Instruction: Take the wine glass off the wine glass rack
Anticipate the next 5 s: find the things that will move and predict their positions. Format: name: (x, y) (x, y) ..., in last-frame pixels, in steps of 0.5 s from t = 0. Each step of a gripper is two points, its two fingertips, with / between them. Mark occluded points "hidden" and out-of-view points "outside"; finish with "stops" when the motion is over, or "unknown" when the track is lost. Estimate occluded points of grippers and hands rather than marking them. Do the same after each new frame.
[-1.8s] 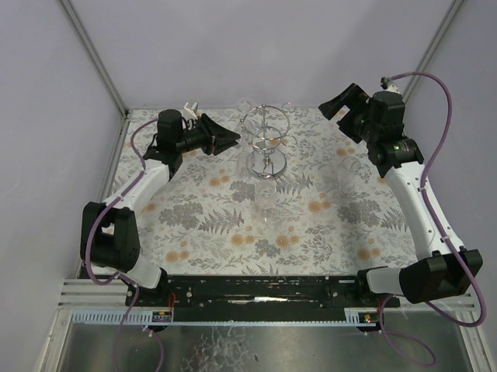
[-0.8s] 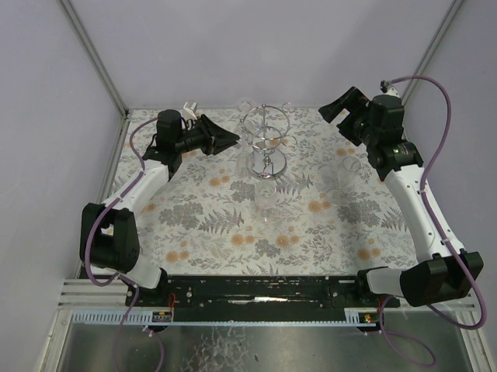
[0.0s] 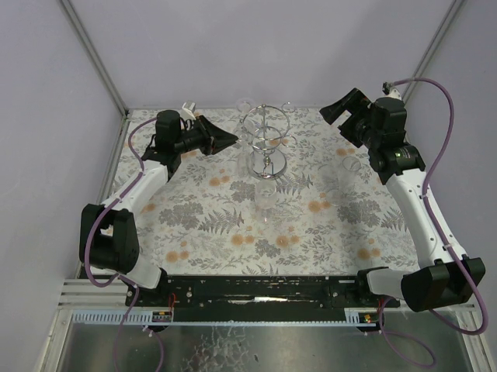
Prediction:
clear wine glass: (243, 155) (242, 155) (238, 154) (236, 157) (226, 148) (243, 102) (282, 122) (298, 135) (304, 147) (305, 151) (311, 144)
robot's left gripper: (237, 139)/(238, 137) (237, 138)/(237, 138) (233, 136)/(233, 136) (231, 141)/(231, 141) (223, 140)/(223, 140) (232, 98)/(232, 99) (276, 161)/(276, 162) (279, 171)/(279, 172) (284, 179)/(284, 180) (285, 184)/(285, 184) (285, 176)/(283, 189)
robot's right gripper: (322, 110)/(341, 126) (322, 111)/(341, 127) (321, 112)/(340, 128) (321, 113)/(340, 129) (318, 114)/(338, 129) (319, 90)/(339, 105) (330, 88)/(343, 104) (320, 118)/(329, 134) (308, 126)/(317, 141) (305, 126)/(315, 139) (311, 125)/(319, 136)

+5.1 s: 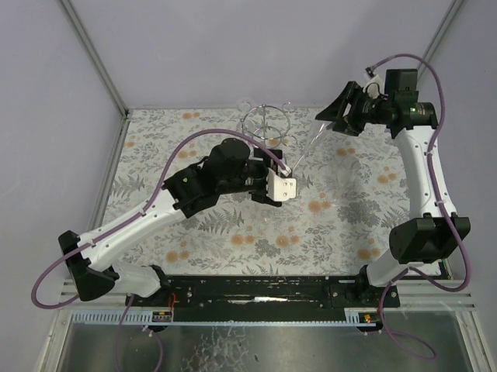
clear wine glass: (313, 141) (329, 130) (314, 160) (306, 172) (305, 179) (306, 185) stops
robot's left gripper: (285, 161)/(285, 189) (238, 88)/(262, 104) (224, 92)/(244, 89) (221, 88)/(236, 79) (221, 89)/(236, 79) (222, 92)/(236, 82) (223, 93)/(237, 83) (224, 95)/(237, 85) (218, 94)/(231, 81) (219, 99)/(230, 84) (226, 102)/(232, 88)
robot's right gripper: (317, 118)/(328, 127) (330, 108)/(346, 113) (306, 146)/(324, 146) (297, 161)/(315, 156) (299, 163)/(317, 158) (298, 168)/(315, 164) (294, 174)/(316, 168) (295, 170)/(322, 163) (307, 142)/(339, 138) (294, 138)/(325, 136) (294, 143)/(324, 143)

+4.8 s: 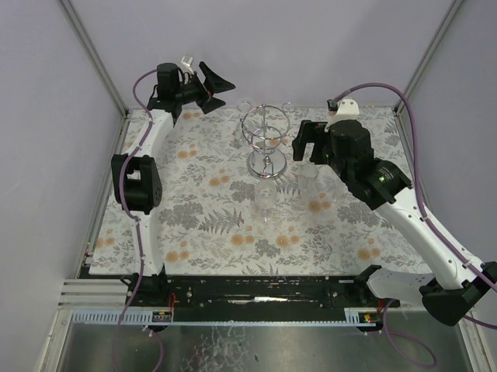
clear wine glass: (248, 122) (248, 122) (248, 122) (248, 122) (248, 122) (248, 122) (248, 122) (246, 122) (240, 118) (236, 114) (232, 113)
robot's left gripper: (223, 101)/(231, 85) (229, 99)/(233, 88) (234, 100)/(237, 91) (238, 104)/(241, 96) (238, 103)/(241, 97) (238, 101)/(240, 96) (237, 100)/(238, 97) (236, 98)/(236, 98) (233, 94)/(233, 94) (230, 90)/(230, 90) (228, 89)/(228, 89)

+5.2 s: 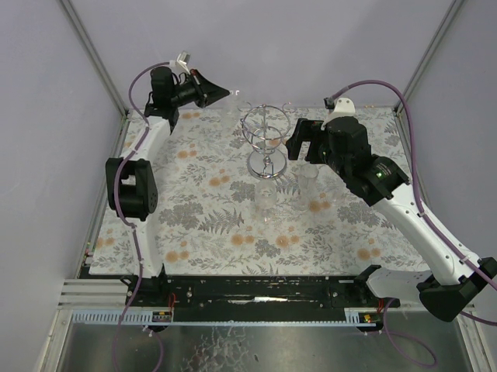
clear wine glass: (231, 112) (242, 110) (240, 98) (275, 125) (289, 137) (297, 148) (304, 150) (324, 147) (347, 149) (289, 161) (235, 181)
robot's left gripper: (226, 90)/(226, 90) (230, 97)/(230, 97) (251, 126)/(251, 126) (279, 172)/(279, 173) (284, 183)/(284, 184) (287, 189)/(287, 189) (288, 191)/(288, 191) (282, 137)/(288, 171) (244, 86)/(270, 109) (208, 84)/(236, 89) (184, 86)/(212, 83)
robot's right gripper: (287, 143)/(317, 143) (280, 134)/(309, 135) (302, 94)/(329, 103) (304, 103)/(328, 114) (293, 125)/(314, 134) (293, 132)/(314, 141) (294, 135)/(311, 141) (316, 131)/(338, 136) (336, 134)/(360, 137) (278, 143)/(303, 136) (217, 172)/(239, 155)

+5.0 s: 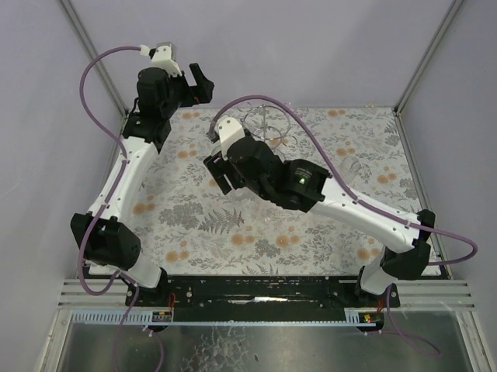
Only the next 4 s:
clear wine glass: (235, 181) (228, 197) (229, 201) (232, 202) stops
robot's left gripper: (184, 86)/(211, 83) (179, 86)/(205, 81) (179, 89)/(206, 84) (180, 92)/(206, 86) (180, 95)/(206, 90) (181, 98)/(207, 93) (182, 102)/(208, 97) (182, 106)/(208, 101) (179, 129)/(205, 128)
robot's right gripper: (217, 172)/(238, 155) (209, 194)/(227, 178) (208, 195)/(226, 181) (213, 197)/(231, 185) (217, 198)/(235, 187) (216, 201)/(239, 188) (210, 195)/(235, 181) (213, 168)/(242, 158) (241, 171)/(272, 165)

